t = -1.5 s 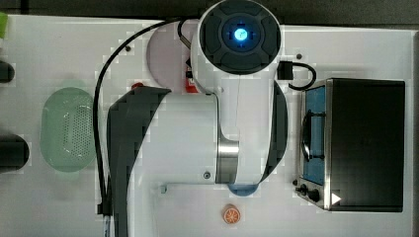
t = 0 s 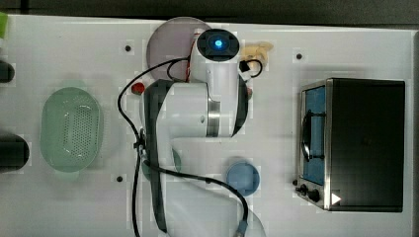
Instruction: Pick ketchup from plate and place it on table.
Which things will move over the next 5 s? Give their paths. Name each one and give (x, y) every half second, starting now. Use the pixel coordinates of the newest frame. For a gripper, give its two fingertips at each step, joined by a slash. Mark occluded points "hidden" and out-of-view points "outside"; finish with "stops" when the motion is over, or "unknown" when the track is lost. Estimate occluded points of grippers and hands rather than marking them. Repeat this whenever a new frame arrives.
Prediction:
red ketchup bottle: (194, 61) hidden hidden (192, 61) (191, 57) (193, 54) hidden hidden hidden (235, 98) (228, 116)
gripper: (221, 115)/(191, 106) (215, 92)/(186, 88) (214, 79)/(187, 76) (211, 81)/(185, 80) (208, 78)/(183, 77) (206, 74)/(187, 73) (212, 76)/(191, 74) (221, 68)/(197, 63) (242, 96)/(216, 87) (238, 131)/(217, 122) (233, 141)/(215, 133)

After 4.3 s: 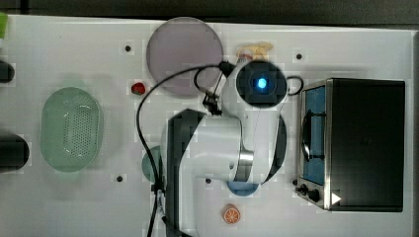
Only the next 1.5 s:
red ketchup bottle: (237, 92) (230, 110) (224, 125) (221, 131)
gripper: (242, 120)/(218, 110) (235, 141)/(216, 132) (230, 147)/(210, 138) (235, 136)/(209, 125)

